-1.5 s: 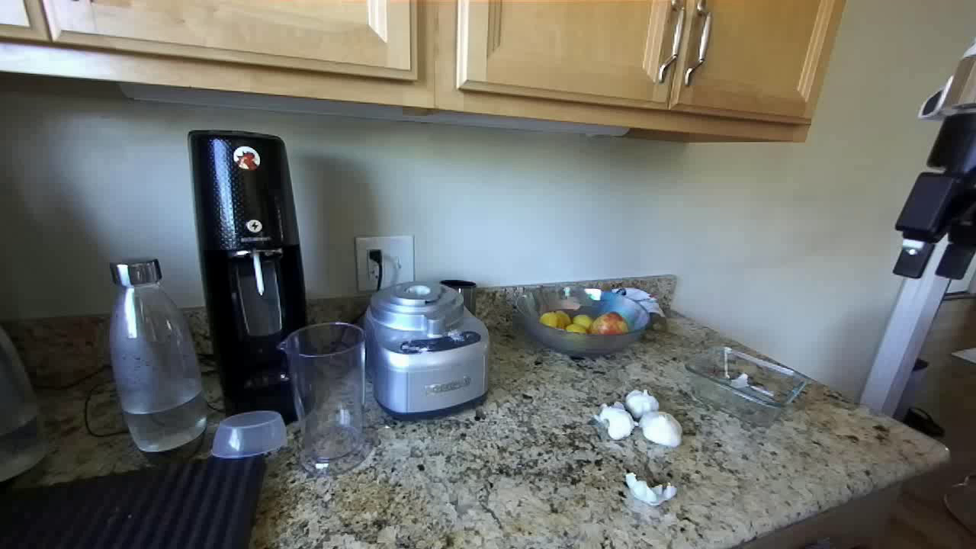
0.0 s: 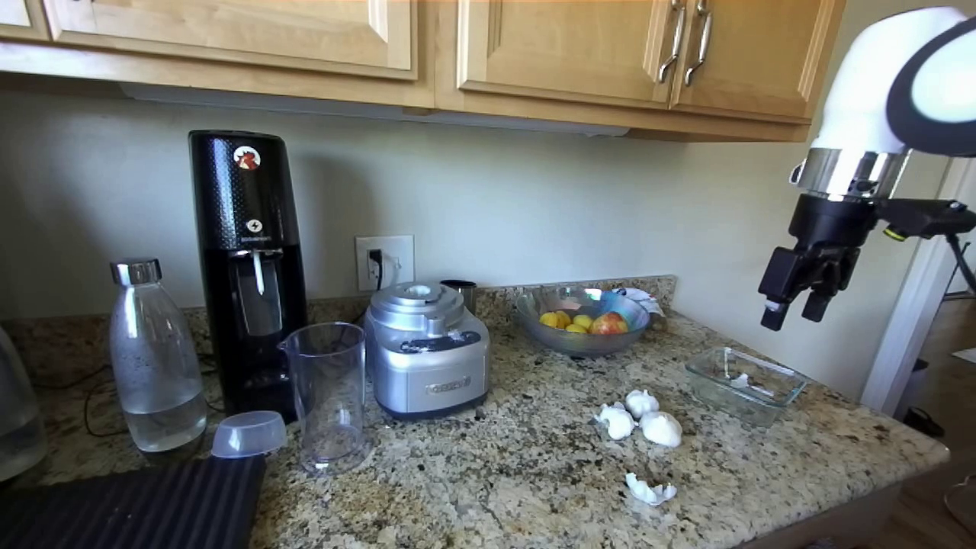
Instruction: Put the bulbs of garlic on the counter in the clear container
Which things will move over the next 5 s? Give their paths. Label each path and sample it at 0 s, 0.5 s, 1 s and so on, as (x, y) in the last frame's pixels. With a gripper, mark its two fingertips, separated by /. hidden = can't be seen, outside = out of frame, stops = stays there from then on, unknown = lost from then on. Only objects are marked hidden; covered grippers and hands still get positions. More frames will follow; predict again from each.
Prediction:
large white garlic bulb: (660, 429) (660, 429) (660, 429) (660, 429) (660, 429) (661, 429) (665, 429) (665, 429) (666, 429) (666, 429) (678, 401)
gripper: (809, 318)/(772, 326) (770, 334)/(733, 345) (767, 338)/(729, 348) (736, 370)/(691, 374) (707, 393)/(659, 399) (687, 412)/(639, 418) (695, 421)/(645, 426) (695, 427)/(644, 429) (683, 431)/(646, 433) (681, 432)/(647, 433) (687, 413)/(654, 414)

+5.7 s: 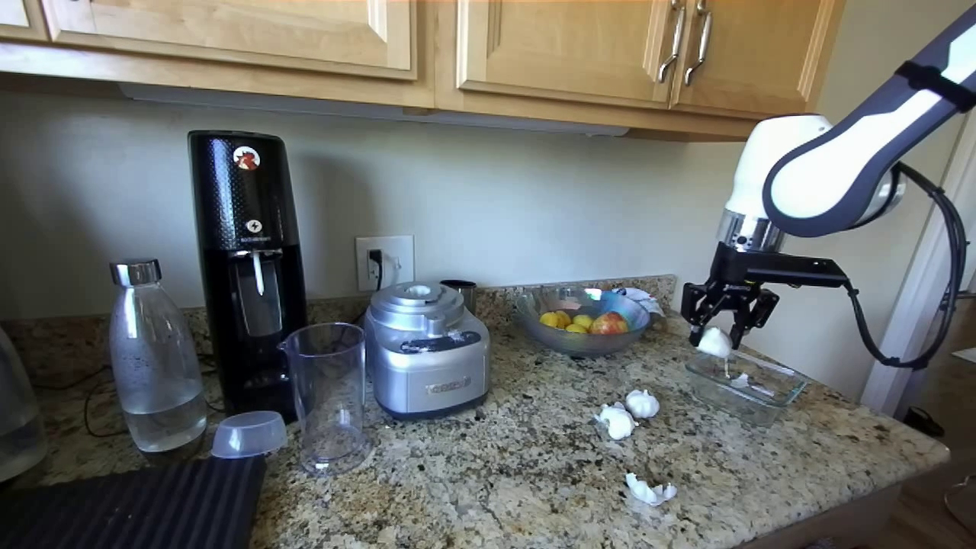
large white garlic bulb: (715, 343) (732, 356) (748, 373) (750, 387) stops
gripper: (729, 347)/(695, 344) (755, 344)/(719, 341) (770, 376)/(732, 371) (768, 383)/(720, 377) (745, 354)/(693, 346) (705, 344)/(653, 335) (682, 377)/(631, 370) (666, 395)/(616, 390) (663, 405)/(616, 400) (649, 408)/(624, 405) (641, 380)/(639, 379)

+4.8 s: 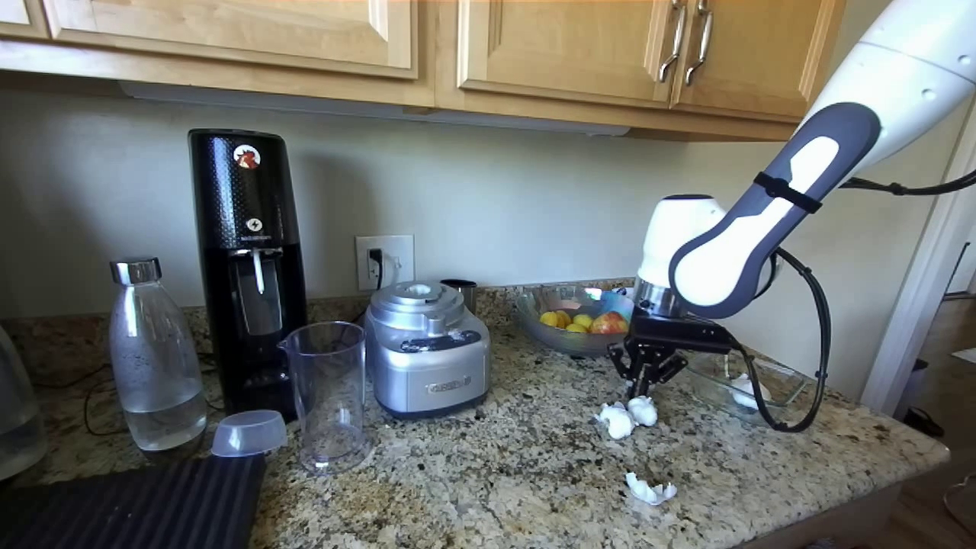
ridged white garlic bulb: (642, 410) (642, 410) (642, 410) (642, 410) (642, 410) (642, 410) (642, 410) (645, 410) (644, 384) (676, 343) (715, 332)
gripper: (641, 398)/(630, 397) (662, 363)/(648, 361) (674, 379)/(634, 373) (685, 397)/(631, 389) (683, 409)/(630, 401) (674, 415)/(622, 408) (664, 416)/(623, 411) (655, 417)/(631, 414) (654, 394)/(631, 390) (681, 337)/(659, 332) (729, 337)/(706, 331)

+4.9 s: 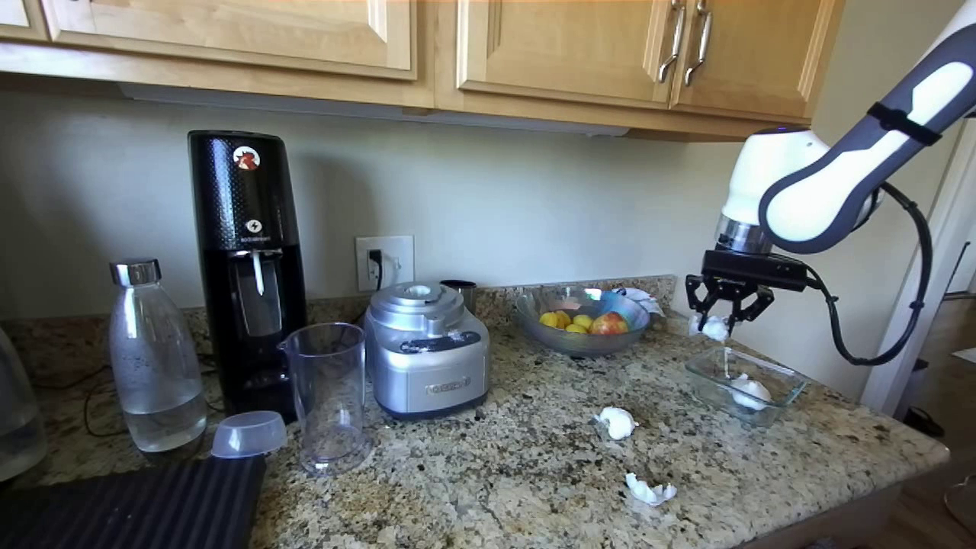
ridged white garlic bulb: (712, 328) (732, 358) (732, 378) (721, 380) (711, 383) stops
small white garlic bulb: (616, 422) (616, 422) (616, 422) (616, 422) (616, 422) (616, 422) (616, 422) (616, 422) (617, 422) (622, 402) (634, 347)
gripper: (725, 334)/(702, 329) (747, 364)/(722, 359) (748, 385)/(722, 379) (748, 363)/(699, 353) (711, 342)/(658, 330) (674, 373)/(623, 366) (650, 404)/(602, 404) (635, 423)/(590, 426) (624, 423)/(601, 425) (628, 416)/(607, 418) (640, 347)/(619, 346)

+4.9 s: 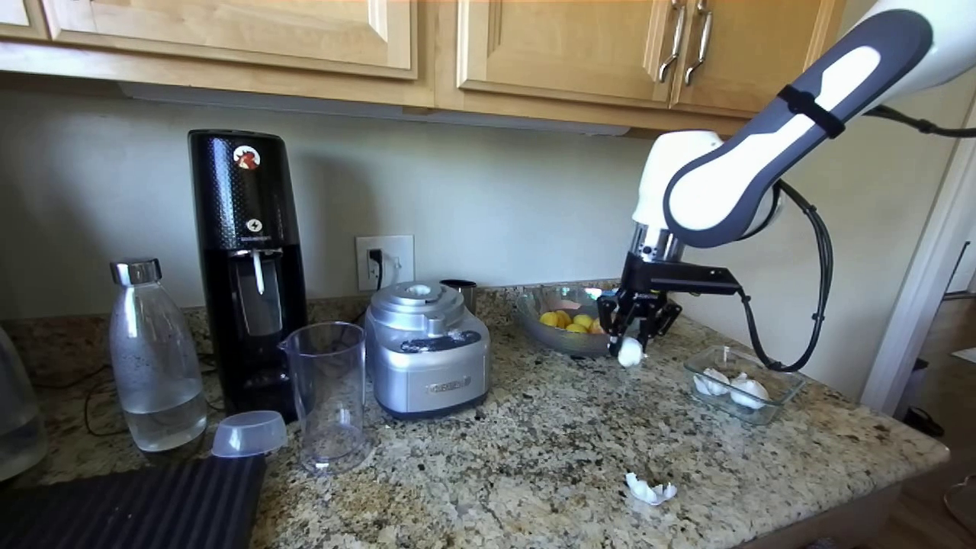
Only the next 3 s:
small white garlic bulb: (628, 352) (671, 323) (716, 345) (741, 372) (737, 393) stops
gripper: (636, 356)/(614, 355) (682, 321)/(660, 319) (729, 345)/(705, 343) (756, 371)/(729, 368) (763, 368)/(714, 363) (744, 342)/(689, 333) (739, 337)/(684, 328)

